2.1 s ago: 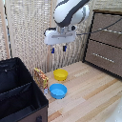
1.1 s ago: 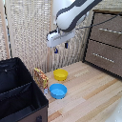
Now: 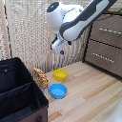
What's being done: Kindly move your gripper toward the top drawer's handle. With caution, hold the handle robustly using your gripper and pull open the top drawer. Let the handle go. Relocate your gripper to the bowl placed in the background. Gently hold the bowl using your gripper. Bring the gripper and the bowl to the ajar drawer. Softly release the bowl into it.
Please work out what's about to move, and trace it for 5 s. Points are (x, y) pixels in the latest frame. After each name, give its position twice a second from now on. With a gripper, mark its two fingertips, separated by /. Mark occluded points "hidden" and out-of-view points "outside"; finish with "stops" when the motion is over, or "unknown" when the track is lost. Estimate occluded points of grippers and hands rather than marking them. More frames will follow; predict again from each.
brown fabric drawer: (108, 30) (108, 30) (108, 30) (108, 30) (108, 30) (108, 30) (108, 30) (108, 30) (108, 30) (107, 31) (105, 33)
gripper: (70, 45)/(63, 53) (71, 41)/(66, 50) (75, 34)/(70, 44) (86, 31)/(81, 42) (97, 28)/(92, 39) (108, 26)/(102, 37) (116, 27)/(110, 38) (114, 30)/(111, 36) (113, 31)/(112, 32) (110, 31)/(109, 33) (101, 34)/(100, 36)

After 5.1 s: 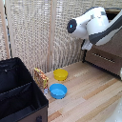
brown fabric drawer: (104, 33) (103, 34) (103, 34) stops
gripper: (100, 35)/(99, 37) (97, 36)/(96, 38) (91, 35)/(87, 44) (85, 39)/(81, 50) (83, 46)/(78, 56) (81, 53)/(75, 61) (78, 59)/(70, 65) (76, 60)/(68, 65) (76, 55)/(66, 60) (78, 55)/(69, 60) (75, 59)/(66, 63)

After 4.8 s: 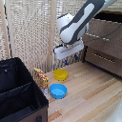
yellow bowl: (61, 75) (61, 75) (61, 75) (61, 75) (61, 75) (61, 75) (61, 75) (61, 73) (60, 71) (60, 63) (59, 52)
gripper: (77, 59)/(68, 63) (73, 58)/(63, 62) (73, 58)/(64, 61) (76, 65)/(67, 68) (74, 69)/(66, 72) (74, 72)/(65, 75) (73, 73)/(66, 75) (70, 74)/(68, 75) (67, 71)/(67, 71) (67, 64)/(67, 64) (67, 52)/(67, 52)

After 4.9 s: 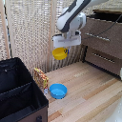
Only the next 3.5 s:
yellow bowl: (60, 54) (55, 46) (57, 31) (67, 19) (76, 6) (90, 4) (106, 5) (110, 10)
gripper: (67, 54)/(67, 54) (63, 47)/(63, 47) (66, 33)/(65, 33) (72, 18)/(72, 18) (85, 6)/(84, 6) (100, 1)/(100, 1) (117, 4)/(117, 4) (120, 9)/(120, 9)

